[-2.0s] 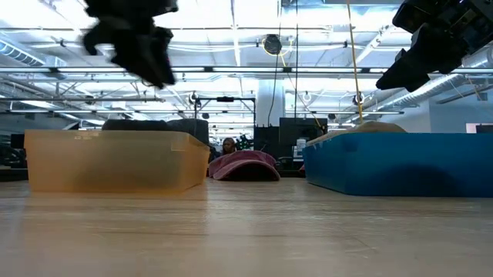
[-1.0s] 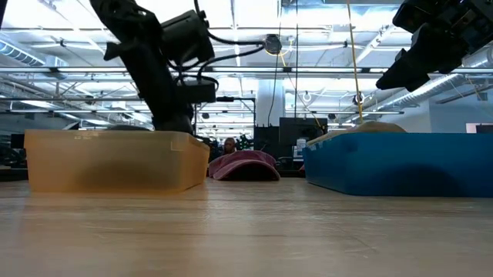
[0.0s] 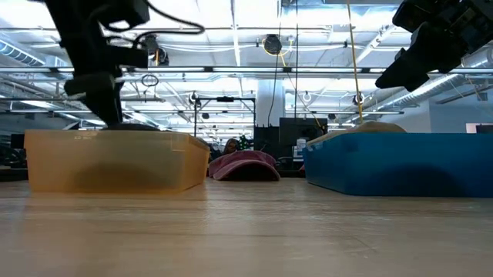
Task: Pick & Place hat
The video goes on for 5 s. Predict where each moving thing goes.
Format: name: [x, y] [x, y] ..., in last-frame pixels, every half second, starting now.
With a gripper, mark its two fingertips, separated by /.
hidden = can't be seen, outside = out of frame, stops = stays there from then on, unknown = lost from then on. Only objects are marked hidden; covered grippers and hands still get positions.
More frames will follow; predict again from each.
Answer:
maroon cap: hidden hidden hidden hidden hidden hidden hidden hidden hidden [337, 134] [346, 98]
robot's left gripper: [122, 124]/[119, 131] [134, 149]/[132, 157] [152, 125]/[150, 132] [198, 79]/[199, 77] [218, 78]/[220, 72] [225, 94]/[228, 89] [233, 68]/[233, 60] [230, 66]/[230, 60] [226, 72]/[227, 66] [222, 83]/[223, 79] [220, 86]/[221, 81]
robot's right gripper: [380, 79]/[376, 84] [380, 79]/[376, 85] [379, 76]/[374, 81] [383, 32]/[376, 39] [328, 64]/[327, 66] [310, 66]/[311, 65] [318, 98]/[320, 97] [331, 140]/[333, 139] [334, 156]/[336, 156] [337, 133]/[337, 133] [346, 78]/[346, 78]

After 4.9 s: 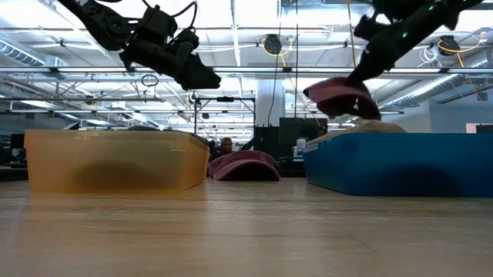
maroon cap: [342, 98] [362, 100] [378, 106] [379, 123] [369, 137] [368, 136] [367, 138] [367, 138] [367, 138] [364, 141] [359, 141]
robot's right gripper: [344, 84]/[344, 84] [357, 72]/[357, 72] [371, 88]/[371, 88] [375, 108]/[374, 109] [377, 126]/[372, 127] [365, 106]/[361, 108] [358, 118]/[354, 119] [349, 105]/[346, 106] [377, 93]/[371, 97] [388, 136]/[385, 135] [404, 181]/[401, 181]

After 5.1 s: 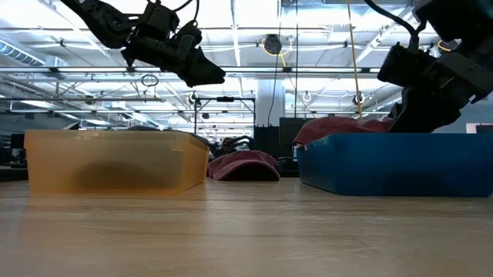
maroon cap: [358, 141] [359, 139] [359, 139] [359, 139] [359, 139] [355, 139] [352, 138] [350, 138] [350, 138] [348, 138] [346, 138]
blue plastic bin: [396, 164] [396, 164] [396, 164] [396, 164] [396, 164] [392, 164] [389, 163] [387, 163] [387, 163] [386, 163] [383, 163]
robot's left gripper: [225, 81]/[226, 75] [225, 81]/[226, 75] [239, 64]/[235, 57] [268, 73]/[267, 66] [298, 106]/[298, 103] [296, 117]/[299, 116] [292, 123]/[290, 121] [301, 114]/[296, 113] [297, 121]/[296, 120] [301, 121]/[301, 120] [304, 134]/[304, 134]
robot's right gripper: [408, 185]/[406, 185] [380, 110]/[376, 113] [380, 91]/[380, 93] [412, 117]/[414, 118] [411, 135]/[413, 134] [398, 135]/[399, 135] [403, 138]/[404, 138] [394, 130]/[395, 130] [392, 134]/[393, 135] [391, 133]/[392, 134] [387, 135]/[388, 136]

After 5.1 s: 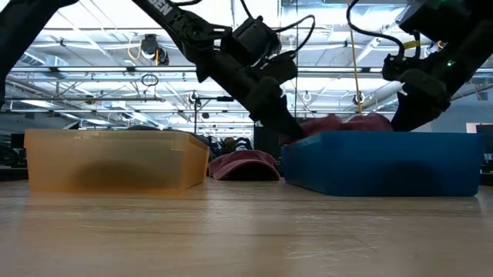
maroon cap: [345, 138] [348, 142] hidden hidden hidden hidden [355, 141] stops
blue plastic bin: [383, 163] [383, 163] [387, 155] [390, 146] [391, 148] [391, 158] [392, 164] stops
robot's left gripper: [305, 138]/[305, 138] [305, 144]/[305, 144] [303, 145]/[303, 145] [293, 123]/[293, 124] [291, 128]/[291, 128] [297, 123]/[297, 123] [303, 149]/[304, 149] [305, 138]/[305, 138] [272, 118]/[272, 118] [245, 129]/[248, 132] [239, 155]/[243, 159]
robot's right gripper: [384, 137]/[386, 137] [381, 152]/[382, 153] [386, 156]/[387, 157] [396, 162]/[397, 162] [389, 151]/[390, 151] [386, 134]/[387, 136] [387, 135]/[388, 137] [392, 136]/[392, 138] [390, 118]/[390, 121] [374, 79]/[373, 83] [374, 79]/[373, 83]

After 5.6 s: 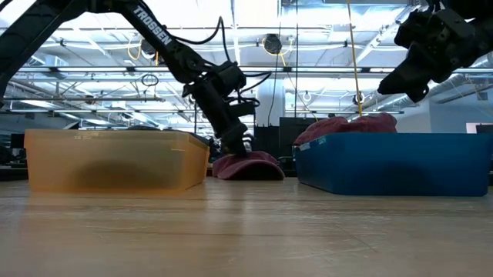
maroon cap: [248, 167] [254, 136] [261, 105] [273, 82] [281, 76] [283, 76] [286, 77] [307, 65] [345, 66] [361, 101] [357, 120]
robot's left gripper: [246, 157]/[246, 158] [245, 132]/[245, 133] [253, 74]/[253, 74] [263, 64]/[263, 64] [268, 60]/[268, 59] [276, 50]/[276, 50] [280, 45]/[280, 44] [274, 35]/[275, 30] [239, 30]/[237, 19] [249, 69]/[249, 59] [251, 69]/[252, 58]
robot's right gripper: [378, 87]/[377, 90] [380, 90]/[379, 94] [379, 89]/[378, 92] [343, 33]/[340, 38] [282, 43]/[280, 49] [279, 50]/[278, 56] [282, 60]/[281, 61] [303, 57]/[303, 57] [344, 44]/[343, 44] [365, 90]/[365, 90] [367, 113]/[362, 113]

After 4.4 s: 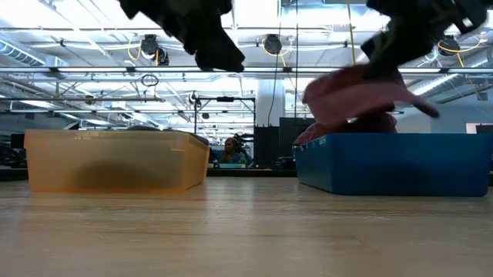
maroon cap: [352, 139] [352, 143] [352, 143] [352, 143] [352, 143] [351, 146] stops
maroon cap: [362, 96] [357, 120] [357, 121] [357, 123] [357, 124] [356, 129] stops
robot's left gripper: [244, 69]/[244, 60] [251, 70]/[252, 59] [256, 61]/[257, 49] [287, 78]/[291, 66] [324, 96]/[331, 86] [317, 129]/[326, 125] [317, 131]/[326, 127] [312, 111]/[321, 106] [282, 125]/[291, 123] [280, 134]/[289, 132] [279, 118]/[286, 115]
robot's right gripper: [361, 75]/[360, 75] [365, 110]/[361, 110] [373, 119]/[364, 119] [365, 76]/[356, 81] [377, 98]/[373, 102] [382, 120]/[381, 120] [379, 135]/[378, 135] [374, 110]/[373, 111] [370, 78]/[371, 81] [382, 102]/[384, 104] [396, 113]/[397, 115]

